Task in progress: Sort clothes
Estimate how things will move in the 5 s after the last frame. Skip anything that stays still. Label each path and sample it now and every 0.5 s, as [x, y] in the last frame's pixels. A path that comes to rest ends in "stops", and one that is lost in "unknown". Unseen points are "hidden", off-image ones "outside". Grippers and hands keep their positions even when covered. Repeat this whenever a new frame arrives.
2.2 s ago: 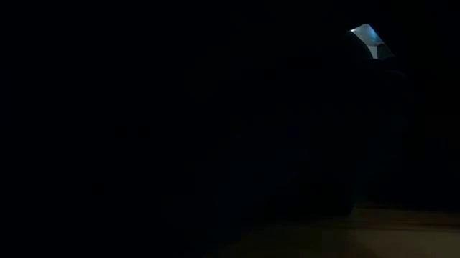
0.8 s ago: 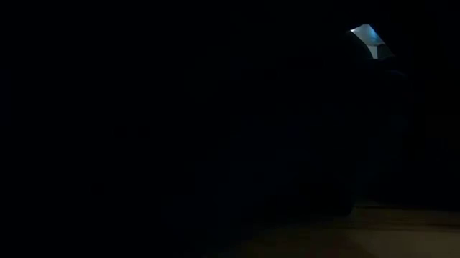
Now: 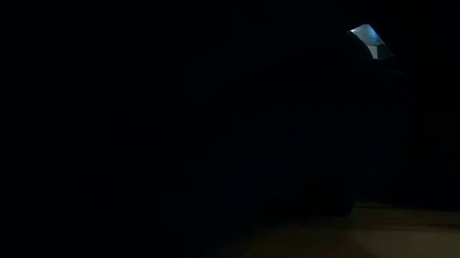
dark navy garment: [208, 133] [208, 133] [202, 132] [191, 131] [187, 130] stops

